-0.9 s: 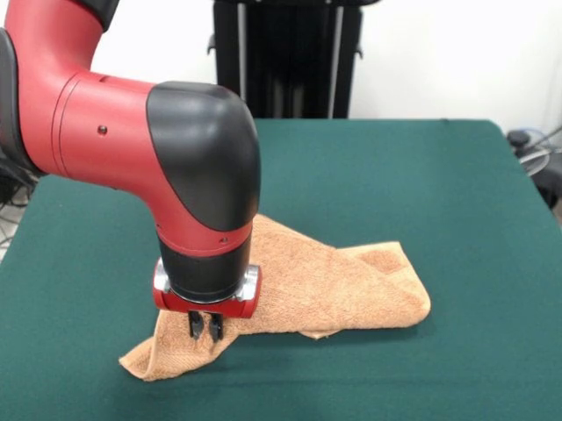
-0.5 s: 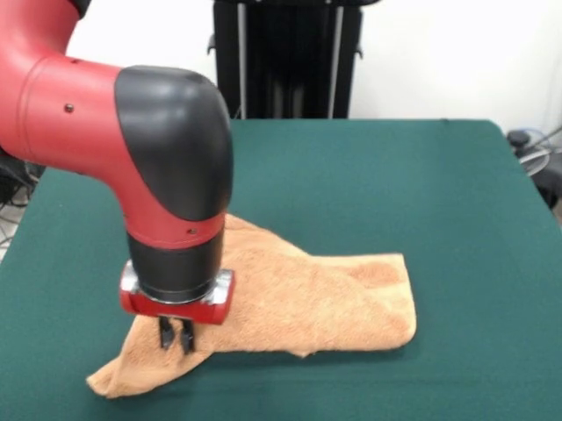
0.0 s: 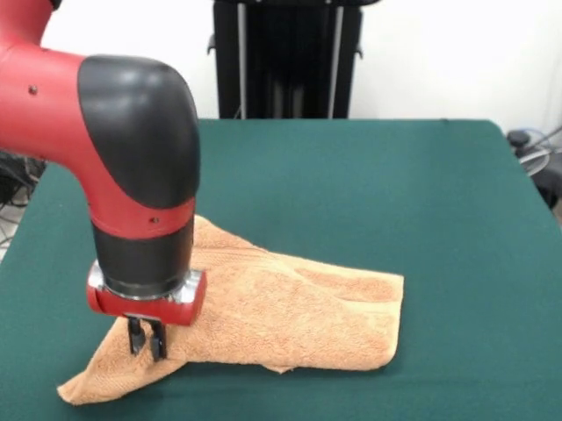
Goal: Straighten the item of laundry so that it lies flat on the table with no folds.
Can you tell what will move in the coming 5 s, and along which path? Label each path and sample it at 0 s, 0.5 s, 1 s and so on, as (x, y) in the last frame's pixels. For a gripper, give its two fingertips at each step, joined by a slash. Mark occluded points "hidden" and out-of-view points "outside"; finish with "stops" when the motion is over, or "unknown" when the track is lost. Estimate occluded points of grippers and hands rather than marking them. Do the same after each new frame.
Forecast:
orange towel: (235, 312) (246, 288) (241, 276) (223, 243) (176, 157) (144, 95) (118, 184) (112, 261) (133, 309) (168, 319) (196, 309)
gripper: (152, 359)/(149, 359) (159, 279)/(157, 279) (175, 212)/(173, 211) (179, 199)/(176, 199) (166, 83)/(163, 83) outside (80, 24)/(76, 23) (76, 157)/(73, 157) (132, 207)/(129, 206) (180, 231)/(178, 230) (214, 227)/(212, 227)

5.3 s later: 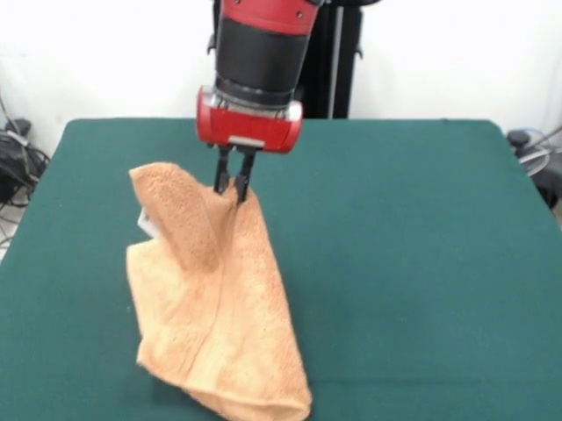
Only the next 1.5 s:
orange towel: (218, 296) (249, 274) (251, 284) (254, 291)
gripper: (232, 200)/(230, 200) (251, 170)/(249, 170) (236, 196)/(234, 196) (226, 215)/(224, 215)

